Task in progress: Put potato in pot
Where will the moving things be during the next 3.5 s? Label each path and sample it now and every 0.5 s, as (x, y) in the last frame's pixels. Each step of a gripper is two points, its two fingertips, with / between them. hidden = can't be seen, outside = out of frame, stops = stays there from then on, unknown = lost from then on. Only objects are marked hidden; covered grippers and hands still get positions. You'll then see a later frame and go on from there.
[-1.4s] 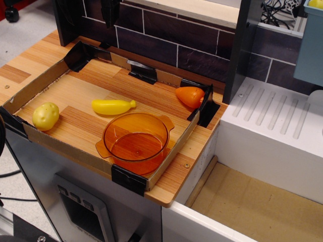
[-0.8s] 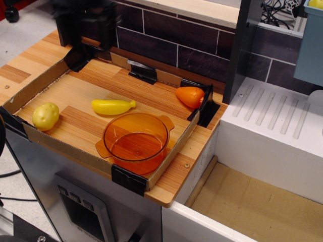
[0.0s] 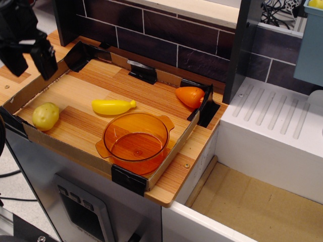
yellow toy potato: (46, 116) (46, 116) (46, 116) (44, 115) (58, 91) (77, 75) (106, 105) (136, 135)
black robot gripper: (19, 75)/(48, 79) (17, 94)/(48, 100) (26, 108)/(56, 117) (33, 115)/(58, 124) (46, 94)/(72, 102) (63, 78)/(92, 83) (83, 97)/(116, 107) (103, 117)/(140, 131)

